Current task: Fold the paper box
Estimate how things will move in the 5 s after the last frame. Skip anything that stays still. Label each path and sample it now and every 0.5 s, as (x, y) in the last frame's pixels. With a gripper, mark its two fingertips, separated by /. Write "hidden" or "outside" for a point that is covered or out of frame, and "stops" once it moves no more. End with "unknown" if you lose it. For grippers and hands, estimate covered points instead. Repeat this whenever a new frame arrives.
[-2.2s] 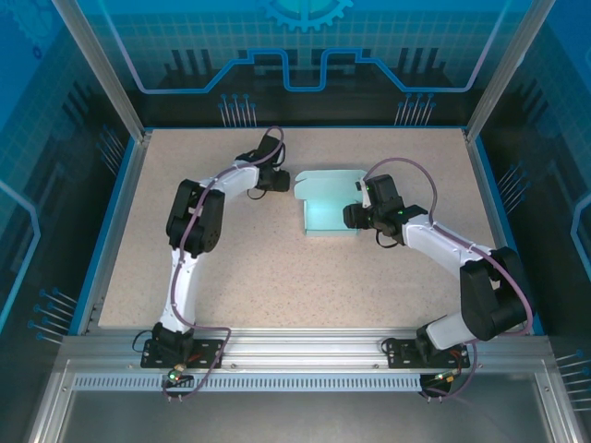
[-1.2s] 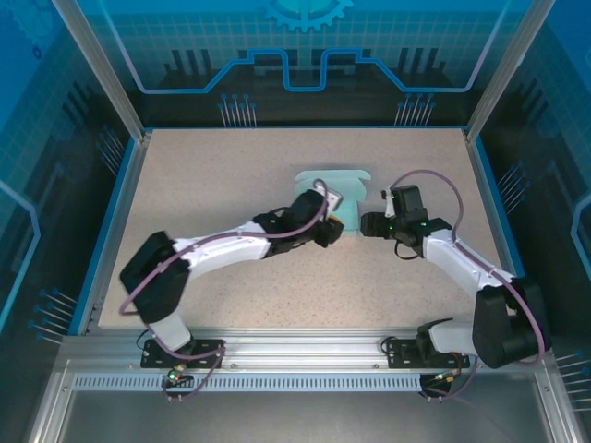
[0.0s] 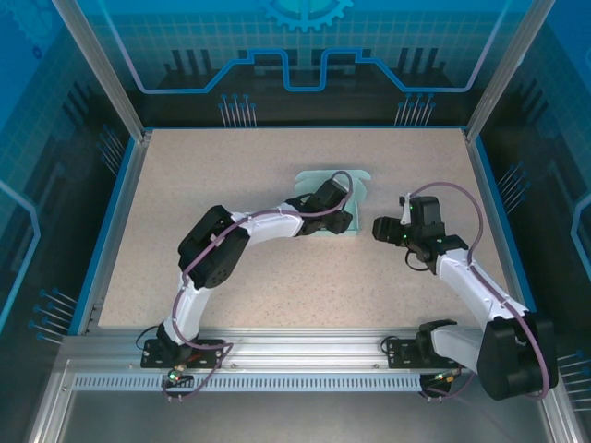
mint green paper box: (331, 201) (331, 201) (331, 201) (331, 201) (331, 201) (331, 200) (331, 198) (331, 196) (331, 193) (330, 188) (327, 188)
small orange block: hidden hidden (335, 214) (335, 214) (335, 214) (335, 213) (335, 211) (336, 207) (337, 204) (335, 197) (331, 199)
robot's left gripper: (328, 211)/(344, 219) (309, 195)/(329, 204) (264, 182)/(288, 187) (284, 179)/(301, 188) (294, 185)/(303, 191) (296, 186)/(301, 189) (299, 187)/(301, 189) (302, 185)/(303, 186) (304, 184)/(304, 184) (303, 178)/(303, 178) (300, 178)/(300, 178)
robot's right gripper: (378, 226)/(400, 229) (366, 212)/(390, 209) (362, 190)/(382, 181) (359, 191)/(372, 183) (360, 193)/(365, 189) (361, 191)/(363, 190) (362, 190)/(362, 190) (361, 189)/(361, 189) (360, 183)/(361, 183) (357, 176)/(358, 176) (352, 175)/(352, 175)

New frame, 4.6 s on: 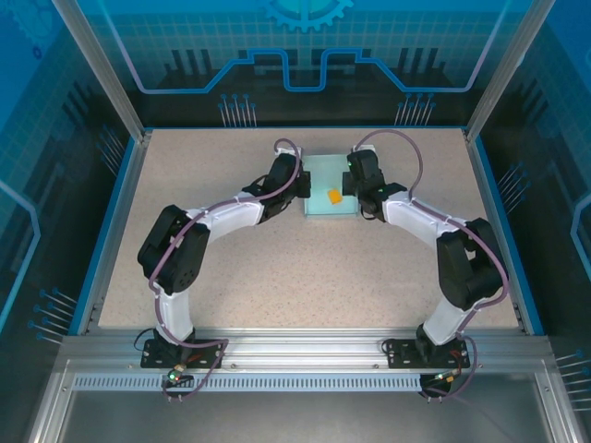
mint green paper box: (330, 186) (327, 188) (326, 195) (327, 199) (326, 205) stops
small orange block: (334, 196) (331, 200) (329, 207) (330, 208) stops
robot's left gripper: (302, 177)/(303, 177) (300, 180)/(300, 180) (301, 187)/(302, 187) (302, 193)/(303, 193) (303, 201)/(303, 201) (301, 207)/(304, 208) (296, 214)/(306, 215) (286, 205)/(300, 208) (306, 168)/(319, 171) (321, 191)/(332, 193) (322, 194)/(332, 197)
robot's right gripper: (357, 175)/(357, 175) (351, 177)/(352, 177) (351, 184)/(351, 184) (351, 188)/(351, 188) (352, 196)/(352, 196) (353, 204)/(353, 205) stops

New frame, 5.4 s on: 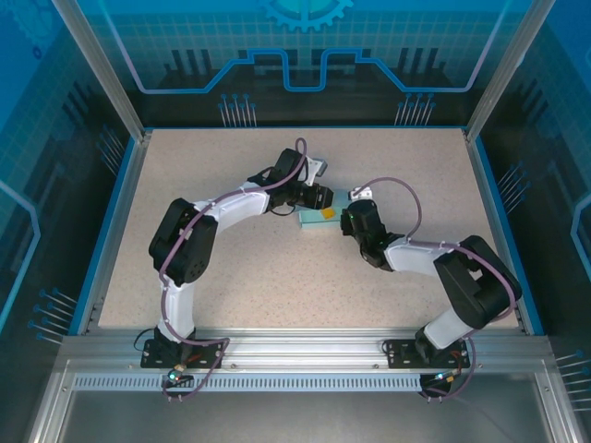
mint green paper box: (324, 209) (324, 209) (324, 209) (324, 209) (325, 211) (324, 211) (323, 210) (323, 210) (323, 210) (329, 218) (332, 225)
robot's left gripper: (321, 197)/(331, 200) (320, 202)/(329, 204) (320, 201)/(330, 203) (318, 206)/(328, 208) (318, 209)/(328, 211) (317, 207)/(329, 209) (299, 189)/(318, 192) (289, 177)/(309, 180) (300, 186)/(317, 188) (303, 206)/(316, 206) (307, 212)/(319, 212)
robot's right gripper: (349, 210)/(355, 209) (354, 211)/(366, 209) (350, 195)/(363, 194) (349, 205)/(361, 205) (348, 208)/(360, 207) (350, 207)/(363, 207) (350, 200)/(366, 196) (345, 210)/(372, 201) (346, 220)/(377, 211) (340, 227)/(369, 221) (346, 234)/(370, 236)

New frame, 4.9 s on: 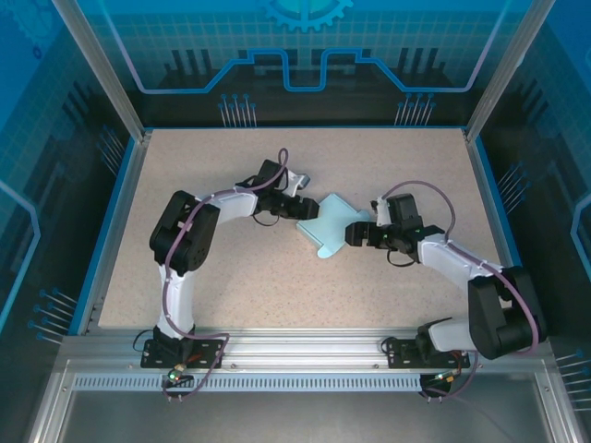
mint green paper box: (332, 225) (332, 225) (332, 225) (331, 223) (330, 220) (329, 217) (331, 216) (329, 214) stops
robot's left gripper: (307, 214)/(319, 214) (308, 207)/(319, 208) (310, 210)/(318, 210) (310, 210)/(315, 209) (309, 209)/(312, 208) (310, 210)/(313, 209) (312, 213)/(317, 212) (312, 214)/(318, 213) (311, 214)/(320, 212) (292, 203)/(306, 203) (304, 217)/(322, 227)
robot's right gripper: (348, 234)/(373, 235) (347, 236)/(360, 240) (345, 235)/(354, 239) (344, 232)/(350, 235) (345, 225)/(347, 226) (345, 216)/(347, 217) (345, 213)/(347, 214) (338, 209)/(341, 211) (332, 206)/(335, 207) (330, 204)/(332, 205) (329, 203)/(331, 204)

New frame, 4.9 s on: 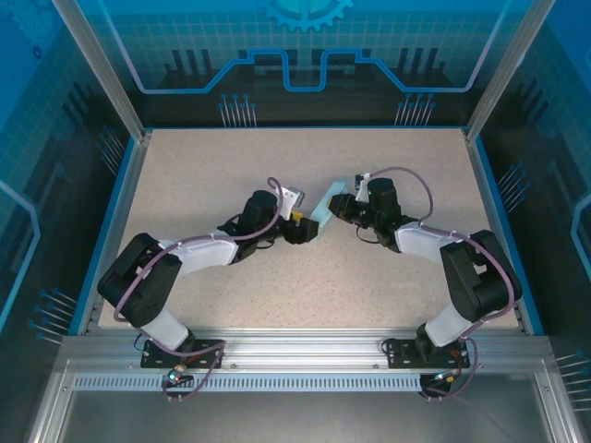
robot's left gripper: (301, 216)/(318, 224) (310, 218)/(328, 232) (312, 217)/(325, 227) (315, 216)/(325, 224) (307, 211)/(316, 220) (297, 211)/(304, 220) (298, 217)/(304, 227) stops
robot's right gripper: (329, 203)/(331, 204) (329, 202)/(331, 203) (329, 202)/(331, 203) (331, 201)/(336, 203) (340, 197)/(351, 198) (343, 184)/(355, 175) (343, 195)/(350, 182) (343, 191)/(346, 182) (343, 191)/(344, 187) (341, 191)/(342, 188) (338, 190)/(339, 190)

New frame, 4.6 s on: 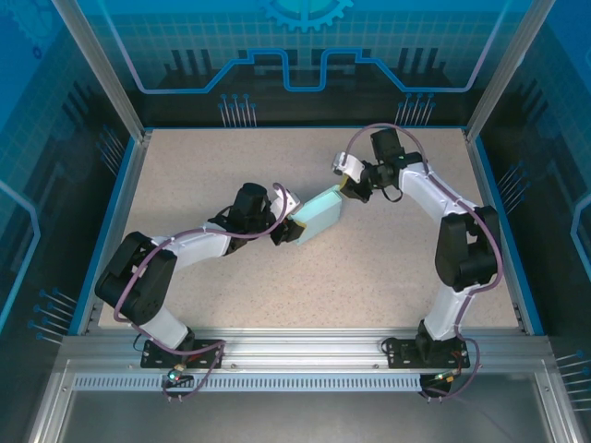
robot's left gripper: (297, 217)/(304, 226) (297, 219)/(304, 228) (298, 219)/(305, 228) (298, 219)/(305, 228) (299, 218)/(306, 227) (299, 219)/(306, 228) (299, 219)/(306, 228) (297, 216)/(307, 229) (295, 212)/(308, 229) (287, 206)/(303, 221) (279, 218)/(289, 225)
robot's right gripper: (340, 190)/(341, 187) (339, 192)/(339, 191) (339, 194)/(340, 193) (340, 198)/(341, 197) (341, 199)/(342, 198) (341, 199)/(342, 198) (341, 199)/(342, 199) stops

